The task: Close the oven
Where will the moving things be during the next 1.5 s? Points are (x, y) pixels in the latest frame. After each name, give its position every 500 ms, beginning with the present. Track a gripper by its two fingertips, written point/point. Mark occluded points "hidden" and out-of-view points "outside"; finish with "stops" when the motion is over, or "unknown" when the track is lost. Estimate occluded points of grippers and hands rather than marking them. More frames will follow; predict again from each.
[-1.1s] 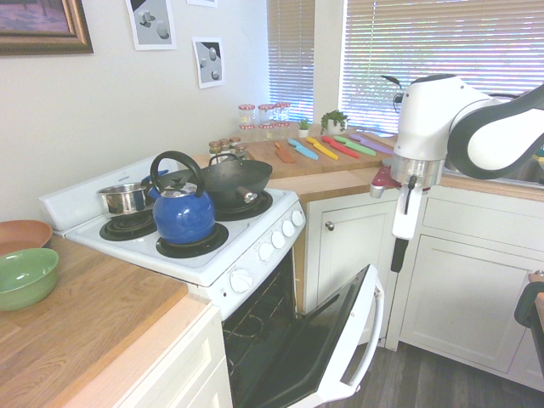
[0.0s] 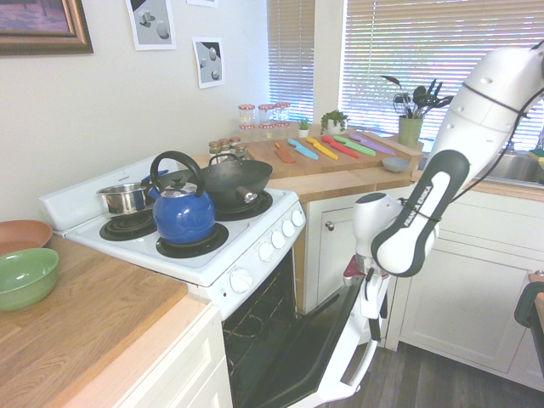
white oven door: (317, 352) (310, 352) (290, 354) (275, 357)
robot gripper: (375, 341)/(377, 339) (358, 341)/(361, 339) (323, 339)/(325, 336) (291, 341)/(293, 338)

